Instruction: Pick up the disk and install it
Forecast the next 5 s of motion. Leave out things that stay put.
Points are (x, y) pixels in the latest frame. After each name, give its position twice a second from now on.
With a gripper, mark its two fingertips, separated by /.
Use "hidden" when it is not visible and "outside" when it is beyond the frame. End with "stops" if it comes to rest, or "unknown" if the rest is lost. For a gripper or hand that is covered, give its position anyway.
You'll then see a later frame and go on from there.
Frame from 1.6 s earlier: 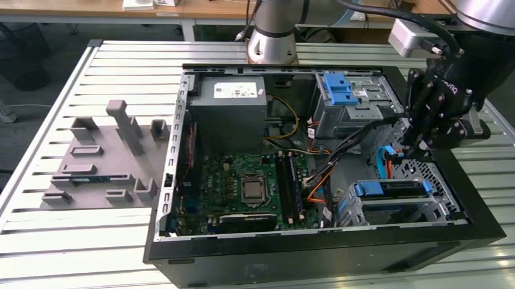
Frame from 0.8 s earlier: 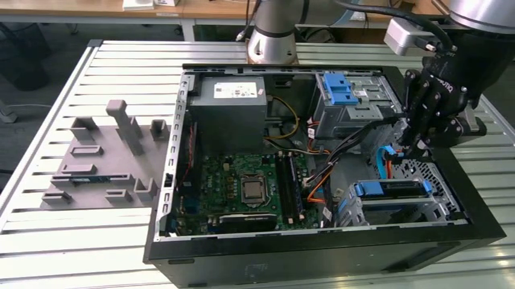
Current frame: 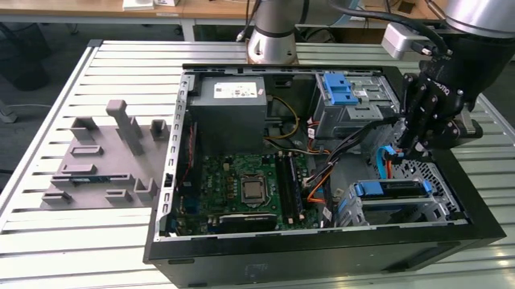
gripper: (406, 147)/(412, 157) (405, 148)/(412, 158) (407, 152)/(409, 155) (407, 152)/(409, 155) (407, 152)/(409, 155) (406, 156)/(408, 159) (405, 161)/(407, 164) (405, 162)/(407, 166) (405, 164)/(407, 167) (406, 167)/(408, 171) (406, 170)/(408, 173)

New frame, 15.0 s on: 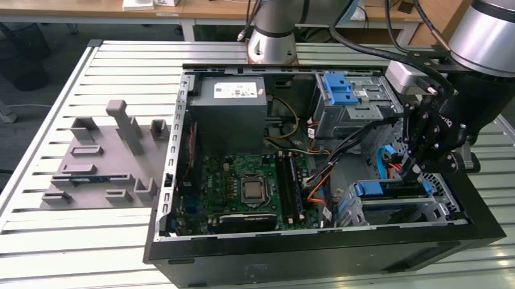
gripper: (409, 176)/(409, 176) (409, 176)/(409, 176) (408, 176)/(408, 176) (407, 176)/(407, 176) (409, 173)/(409, 174) (406, 173)/(407, 174) (402, 174)/(402, 174) (403, 173)/(403, 173) (404, 170)/(404, 170) (405, 166)/(405, 166) (406, 163)/(406, 163)

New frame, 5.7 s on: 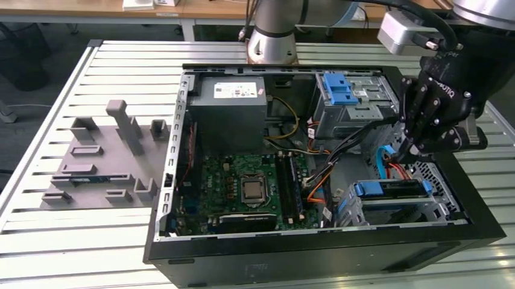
gripper: (405, 159)/(406, 160) (404, 157)/(404, 157) (404, 156)/(404, 156) (403, 155)/(404, 156) (401, 152)/(404, 157) (400, 150)/(405, 158) (399, 150)/(404, 158) (397, 151)/(403, 159) (397, 151)/(402, 159) stops

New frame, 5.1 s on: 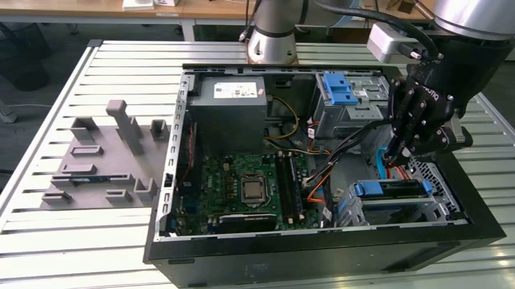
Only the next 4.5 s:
gripper: (394, 155)/(399, 163) (395, 158)/(397, 161) (394, 159)/(396, 162) (394, 159)/(395, 162) (393, 159)/(395, 162) (390, 154)/(392, 157) (392, 160)/(394, 163) (392, 163)/(394, 166) (391, 164)/(393, 168) (391, 167)/(393, 170)

